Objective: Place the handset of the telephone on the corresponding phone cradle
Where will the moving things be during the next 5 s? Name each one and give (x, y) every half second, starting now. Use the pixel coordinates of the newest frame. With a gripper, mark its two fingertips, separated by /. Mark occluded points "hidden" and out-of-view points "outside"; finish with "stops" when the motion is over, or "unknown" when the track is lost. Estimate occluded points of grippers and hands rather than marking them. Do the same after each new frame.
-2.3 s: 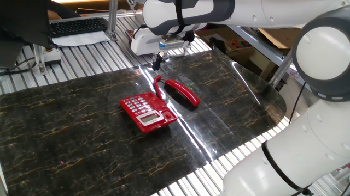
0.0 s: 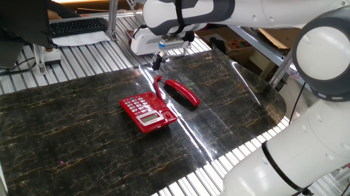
gripper: (155, 70)/(155, 70) (155, 70)/(155, 70) (155, 70)/(155, 70) (155, 70)/(155, 70) (156, 71)/(156, 71) (155, 71)/(155, 71) (155, 71)/(155, 71) (157, 72)/(157, 72) (159, 75)/(159, 75) (164, 78)/(164, 78) (166, 80)/(166, 80)

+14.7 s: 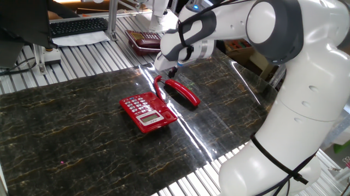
gripper: (171, 78)/(171, 78) (173, 79)/(173, 79) (180, 85)/(180, 85) (181, 85)/(181, 85) (180, 84)/(180, 84) (180, 84)/(180, 84) (184, 85)/(184, 85) stops

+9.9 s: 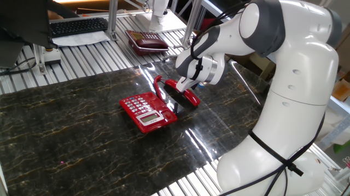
red telephone handset: (183, 91) (183, 91) (183, 91) (183, 91) (183, 91) (183, 91) (184, 91) (184, 91) (184, 89) (185, 83) (178, 84)
gripper: (191, 90)/(180, 97) (191, 90)/(180, 97) (191, 90)/(180, 98) (191, 90)/(180, 97) (191, 90)/(180, 97) (191, 90)/(180, 97) (191, 90)/(180, 97) (190, 91)/(181, 96) (189, 90)/(183, 93) (189, 82)/(182, 85) (184, 82)/(176, 85)

